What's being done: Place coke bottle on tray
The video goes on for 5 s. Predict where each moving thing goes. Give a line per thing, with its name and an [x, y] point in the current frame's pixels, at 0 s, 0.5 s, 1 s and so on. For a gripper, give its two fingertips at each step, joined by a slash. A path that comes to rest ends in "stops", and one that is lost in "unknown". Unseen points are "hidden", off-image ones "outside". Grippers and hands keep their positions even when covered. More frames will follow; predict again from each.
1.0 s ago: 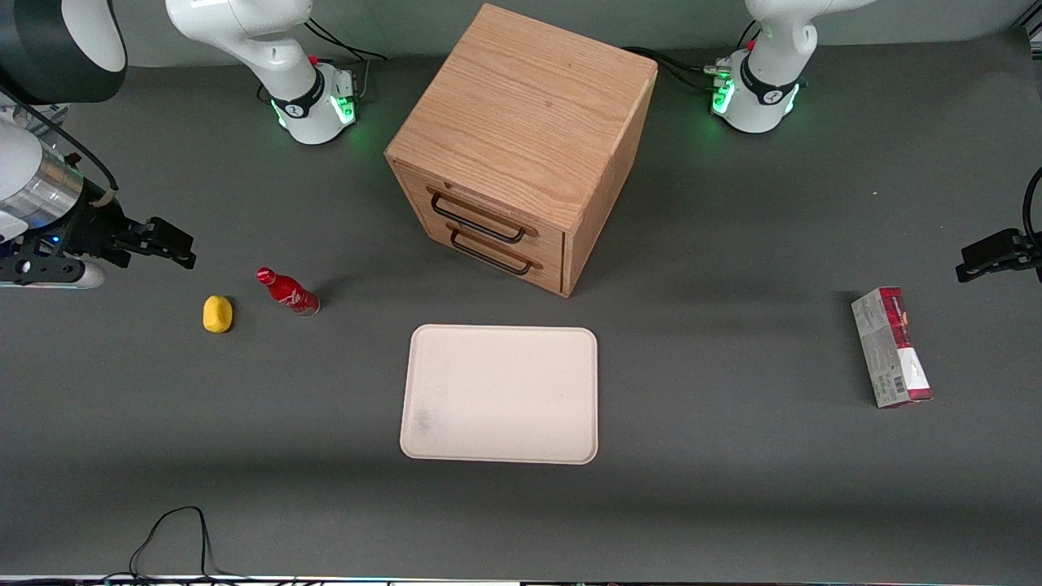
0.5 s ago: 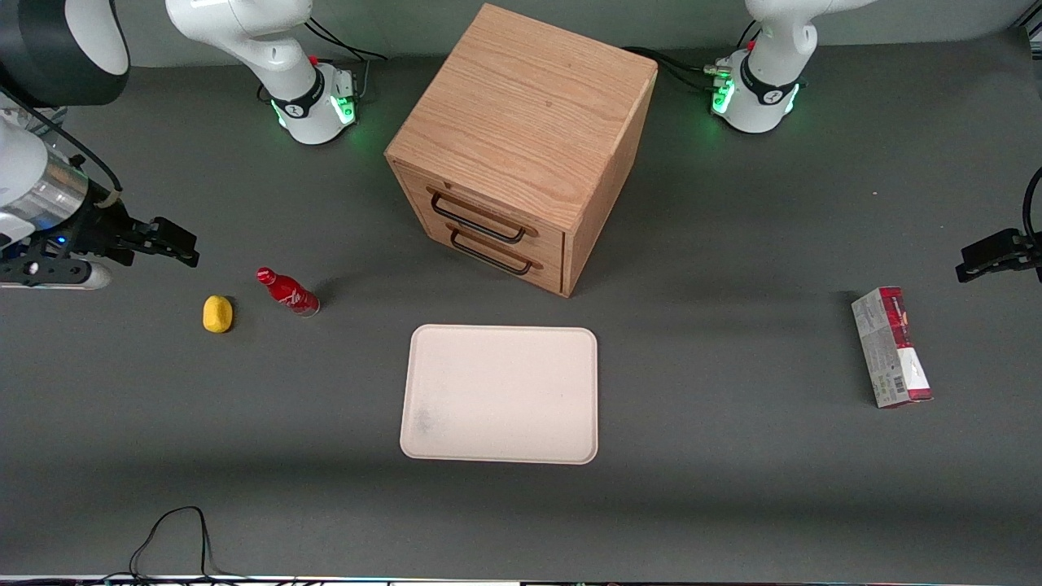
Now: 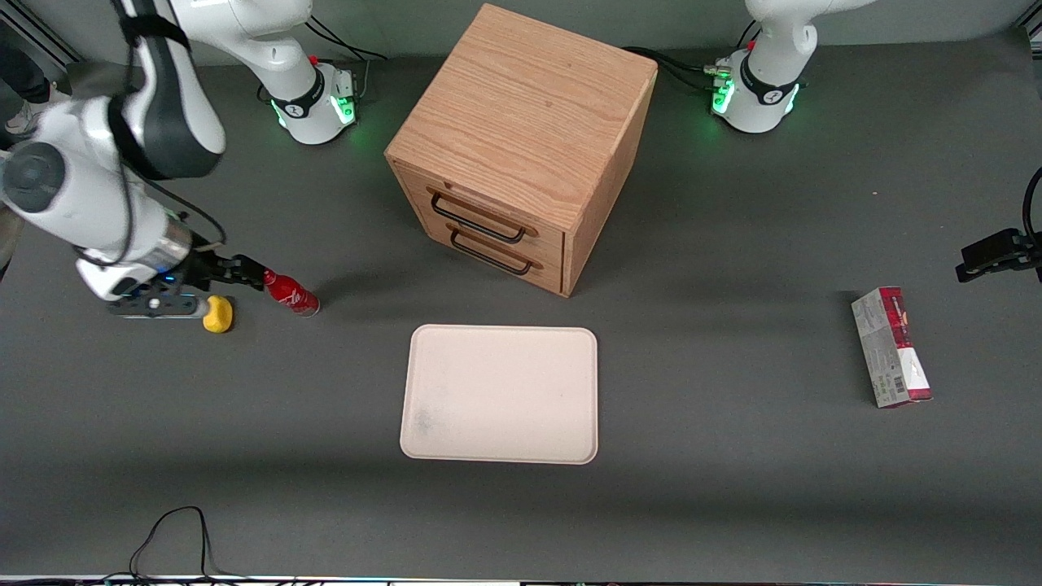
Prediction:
red coke bottle: [290, 293] [290, 293] [290, 293] [285, 298] [249, 307] [236, 324] [315, 363] [404, 398] [426, 411] stops
gripper: [211, 286]/[261, 286] [251, 285]/[296, 282] [261, 284]/[295, 280] [265, 285]/[282, 284] [221, 294]/[240, 293] [190, 304]/[215, 301] [278, 342]/[302, 340] [389, 390]/[409, 388] [412, 406]/[433, 403] [377, 411]/[429, 405] [222, 342]/[283, 336]

